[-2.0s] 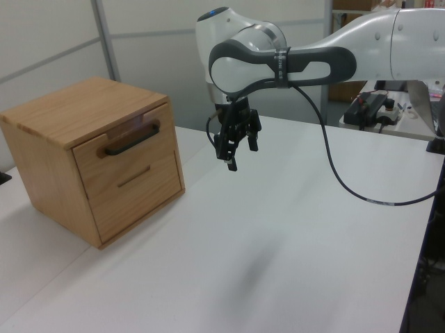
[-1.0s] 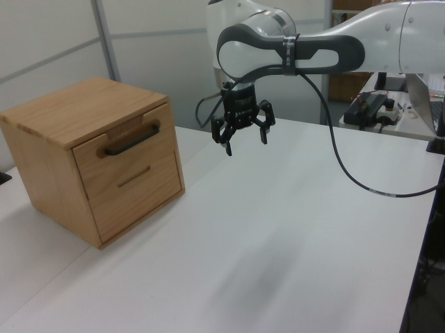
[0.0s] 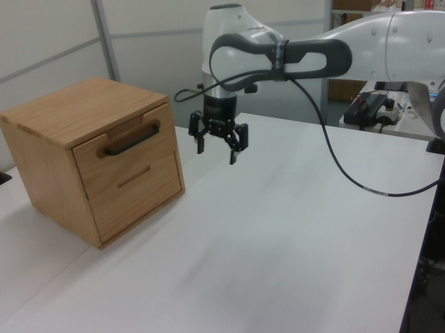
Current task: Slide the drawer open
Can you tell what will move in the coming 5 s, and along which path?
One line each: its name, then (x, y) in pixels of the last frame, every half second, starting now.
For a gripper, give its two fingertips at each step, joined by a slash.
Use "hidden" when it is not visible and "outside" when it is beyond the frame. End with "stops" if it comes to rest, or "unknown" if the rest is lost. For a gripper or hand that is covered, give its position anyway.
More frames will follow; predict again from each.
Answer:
wooden drawer with black handle: (125, 149) (125, 149) (125, 149) (125, 149) (125, 149) (125, 149) (126, 150) (129, 152) (137, 155) (143, 158) (148, 161)
gripper: (231, 163)/(201, 153) (194, 164)/(168, 146) (162, 155)/(138, 130) (154, 152)/(134, 125) (149, 153)/(136, 137) (141, 143)/(138, 138) (141, 143)/(138, 138) (149, 146)/(145, 141) (161, 150)/(157, 145) (172, 154)/(168, 149) (182, 160)/(178, 155)

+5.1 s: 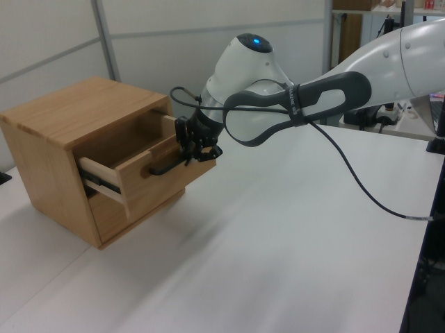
wooden drawer with black handle: (149, 162) (155, 164) (162, 168) stops
gripper: (186, 163)/(182, 159) (201, 172)/(196, 168) (217, 170)/(211, 166) (219, 165)/(215, 163) (233, 157)/(217, 148) (260, 164)/(222, 157) (261, 160)/(222, 162) (263, 152)/(230, 161) (263, 150)/(237, 163) (270, 146)/(248, 162) (273, 150)/(252, 166)

